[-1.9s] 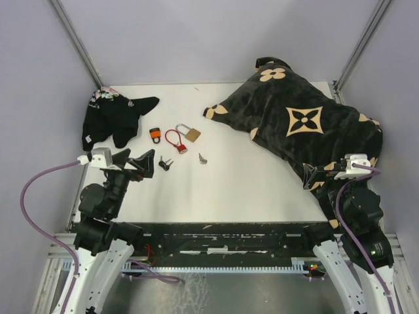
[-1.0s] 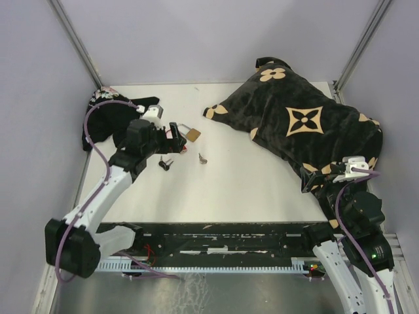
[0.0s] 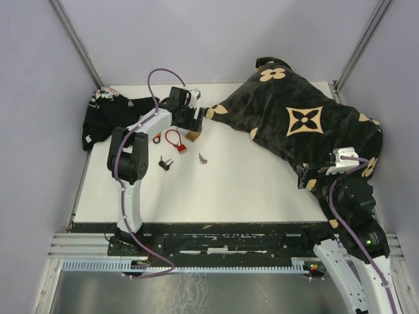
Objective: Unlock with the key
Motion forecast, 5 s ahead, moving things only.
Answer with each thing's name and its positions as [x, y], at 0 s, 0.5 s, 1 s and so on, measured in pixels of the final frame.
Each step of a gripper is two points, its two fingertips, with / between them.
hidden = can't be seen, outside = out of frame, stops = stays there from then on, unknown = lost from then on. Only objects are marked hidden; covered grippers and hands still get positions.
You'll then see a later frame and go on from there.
brass padlock: [189, 133] [189, 133] [204, 146] [211, 171] [205, 184] stops
robot's left gripper: [186, 126]/[201, 130] [192, 132]/[205, 137] [209, 144]/[216, 149] [225, 169]/[230, 177] [209, 181]/[216, 189] [205, 178]/[215, 189] [200, 162]/[215, 168] [193, 155]/[203, 155] [198, 156]/[202, 157] [202, 152]/[202, 152] [209, 149]/[209, 149]
robot's right gripper: [299, 165]/[325, 162] [299, 164]/[325, 162] [300, 165]/[327, 162] [300, 167]/[326, 163] [299, 167]/[325, 163] [299, 167]/[325, 163] [299, 168]/[325, 163] [299, 168]/[325, 163] [298, 168]/[324, 163] [286, 167]/[310, 161] [257, 164]/[273, 158]

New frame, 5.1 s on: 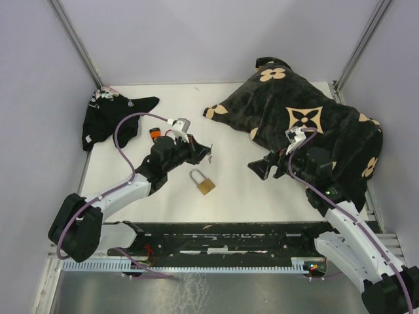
small silver keys: [210, 154] [212, 154] [213, 153] [213, 154] [213, 157] [214, 161] [217, 161] [218, 159] hidden hidden [212, 162]
robot's left gripper: [210, 149]/[210, 149] [211, 149]/[211, 149] [213, 149]/[213, 149] [213, 148]/[213, 148] [209, 150]/[213, 153] [209, 154]/[214, 157] [209, 153]/[216, 155] [210, 155]/[218, 153] [211, 153]/[216, 151] [213, 154]/[218, 152] [214, 154]/[214, 154]
robot's right gripper: [249, 164]/[263, 157] [222, 163]/[232, 154] [212, 158]/[218, 150] [212, 155]/[213, 154] [211, 160]/[211, 160] [212, 166]/[212, 166] [215, 162]/[215, 162] stops

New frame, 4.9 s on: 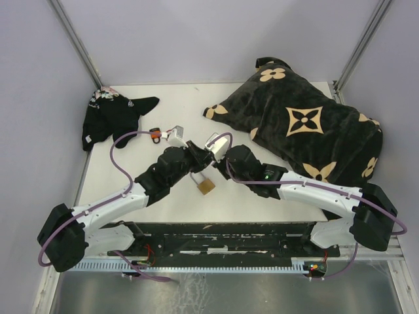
small silver keys: [212, 162] [209, 164] [208, 154] [211, 155] [211, 155] [211, 155] [211, 154] [210, 153] [215, 158] [225, 166] [232, 166]
robot's left gripper: [214, 154]/[215, 154] [208, 154]/[208, 154] [201, 144]/[201, 144] [206, 146]/[206, 146] [207, 144]/[207, 144] [207, 143]/[207, 143] [207, 141]/[207, 141] [207, 139]/[207, 139] [193, 142]/[202, 142] [191, 163]/[206, 158] [190, 181]/[209, 175]
robot's right gripper: [217, 161]/[217, 161] [213, 164]/[219, 156] [217, 156]/[224, 146] [212, 155]/[216, 146] [210, 153]/[211, 148] [210, 151]/[210, 150] [209, 150]/[209, 149] [209, 148]/[209, 148] [215, 154]/[215, 154] [226, 164]/[226, 164] [233, 165]/[233, 165]

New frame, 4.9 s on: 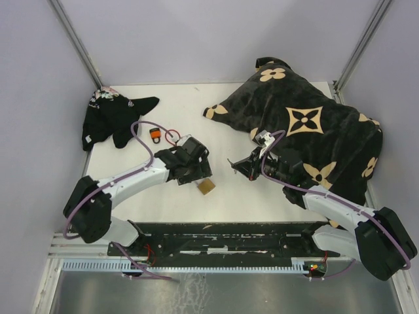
brass padlock: [203, 183] [203, 183] [203, 183] [203, 183] [200, 181] [199, 176] [199, 168] [200, 162] stops
small silver keys: [232, 166] [233, 167] [233, 168] [233, 171] [231, 173] [226, 175] [218, 177] [212, 178] stops
robot's left gripper: [191, 180]/[209, 174] [191, 184]/[210, 178] [196, 188]/[212, 181] [198, 189]/[211, 183] [197, 187]/[210, 181] [192, 173]/[203, 165] [193, 167]/[204, 158] [197, 167]/[207, 157] stops
robot's right gripper: [233, 165]/[233, 165] [234, 166]/[234, 166] [233, 167]/[233, 167] [233, 169]/[233, 169] [232, 171]/[232, 171] [225, 176]/[225, 176] [216, 178]/[216, 178] [212, 176]/[212, 176] stops

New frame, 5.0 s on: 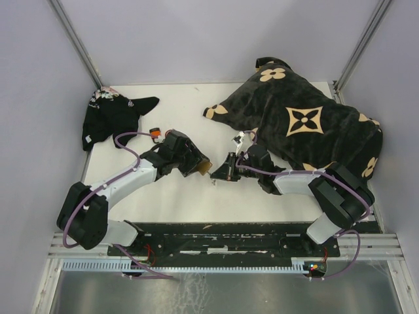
brass padlock: [200, 164] [203, 168] [202, 165] [201, 160] [201, 160] [200, 160] [199, 163] [199, 171] [200, 177] [202, 181] [203, 183]
small silver keys: [213, 179] [213, 181] [214, 177] [212, 172] [212, 173] [211, 173] [210, 172] [212, 176] [213, 182] [214, 190] [213, 194]
robot's left gripper: [199, 169]/[208, 160] [202, 173]/[211, 165] [202, 171]/[210, 162] [203, 164]/[207, 156] [204, 164]/[208, 157] [203, 167]/[206, 161] [201, 173]/[205, 165] [196, 177]/[202, 167] [196, 189]/[202, 175] [196, 189]/[201, 175] [186, 187]/[193, 173]
robot's right gripper: [212, 175]/[212, 175] [212, 175]/[212, 175] [211, 172]/[211, 172] [210, 167]/[210, 167] [211, 168]/[211, 168] [209, 171]/[209, 171] [209, 168]/[209, 168] [210, 169]/[210, 169] [212, 177]/[212, 177] [214, 184]/[216, 185] [211, 187]/[222, 180]

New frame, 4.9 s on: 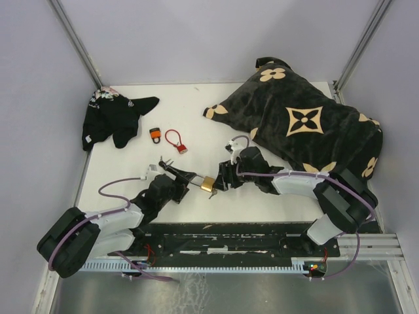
brass padlock: [204, 183] [203, 183] [203, 183] [202, 183] [197, 181] [197, 180] [198, 169] [197, 155] stops
small silver keys: [213, 194] [212, 195] [212, 195] [211, 195] [208, 195] [208, 196] [209, 184] [208, 170] [208, 167] hidden hidden
robot's left gripper: [187, 188]/[194, 174] [183, 187]/[189, 173] [184, 188]/[191, 174] [188, 188]/[195, 175] [197, 185]/[202, 174] [202, 183]/[203, 180] [202, 167]/[204, 166] [202, 153]/[204, 152] stops
robot's right gripper: [213, 186]/[224, 181] [210, 190]/[220, 174] [208, 190]/[215, 175] [206, 190]/[213, 180] [200, 188]/[209, 182] [199, 188]/[208, 182] [201, 176]/[213, 164] [214, 172]/[223, 156] [210, 169]/[215, 158] [207, 169]/[210, 161] [206, 165]/[207, 163]

